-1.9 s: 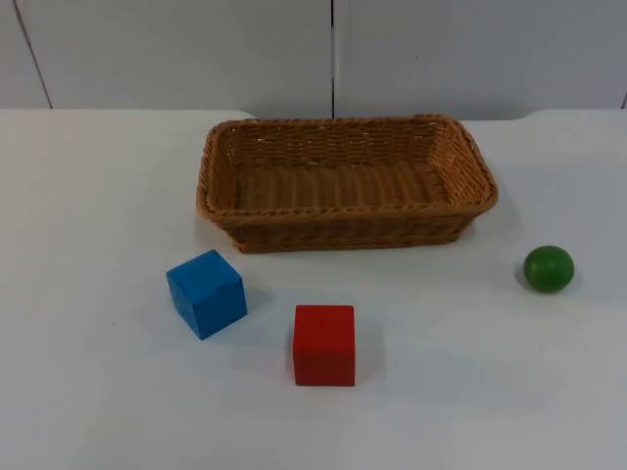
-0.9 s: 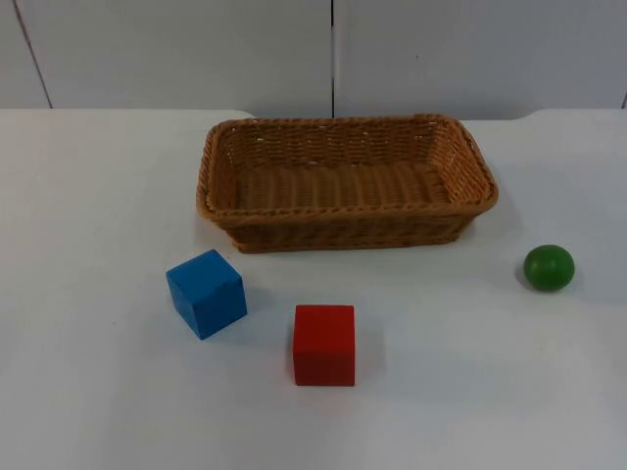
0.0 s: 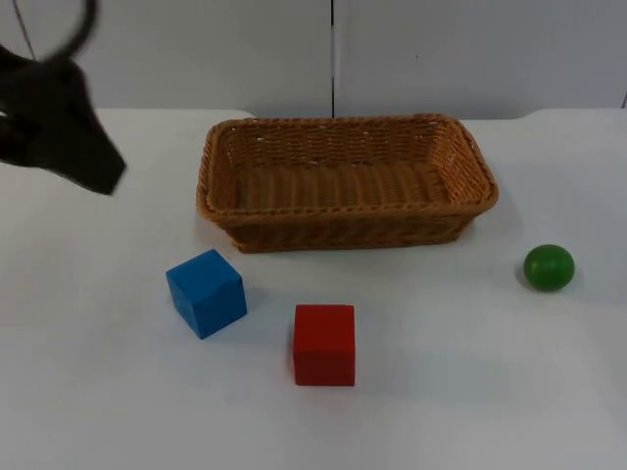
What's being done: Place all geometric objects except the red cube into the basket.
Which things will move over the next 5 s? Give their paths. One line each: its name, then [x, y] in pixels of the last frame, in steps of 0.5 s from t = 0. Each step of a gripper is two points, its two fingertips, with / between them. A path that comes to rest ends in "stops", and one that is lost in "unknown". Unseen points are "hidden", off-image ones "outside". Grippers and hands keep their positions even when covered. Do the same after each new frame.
blue cube: [207, 294] [207, 294] [207, 294] [207, 294] [196, 270] [219, 174] [285, 115] [322, 172] [324, 176] [325, 180] [326, 181]
left gripper: [108, 191]/[122, 170] [180, 270]/[196, 258] [201, 305]/[226, 290] [203, 320]/[231, 291] [191, 303]/[220, 264] [213, 203]/[242, 162] [282, 134]/[309, 98] [302, 184]/[335, 149] [221, 172]/[279, 146] [139, 160]/[224, 142] [11, 225]/[115, 222]

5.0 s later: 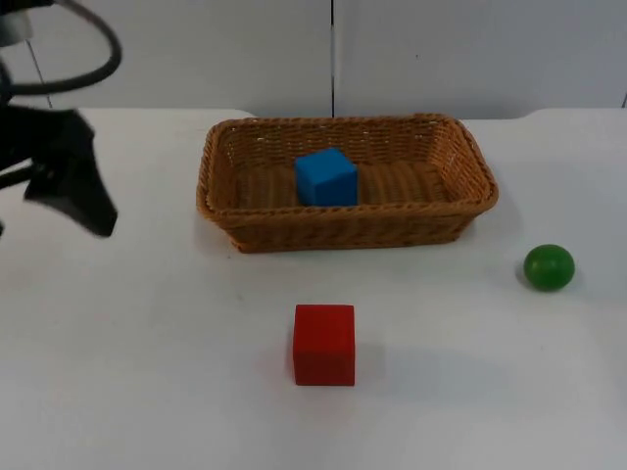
green ball: [549, 267] [549, 267] [549, 267] [549, 267] [551, 265] [583, 230] [617, 162] [480, 120] [431, 190] [439, 190] [439, 190]
left gripper: [0, 233]/[106, 231] [0, 251]/[45, 248] [0, 241]/[17, 237] [0, 239]/[16, 236] [0, 238]/[16, 234] [0, 233]/[17, 229] stops
right gripper: outside outside outside [583, 248]/[600, 261] [509, 270]/[545, 267] [547, 237]/[588, 228] [582, 167]/[623, 161] [450, 126]/[490, 115] [404, 167]/[453, 150] [409, 79]/[477, 63] outside

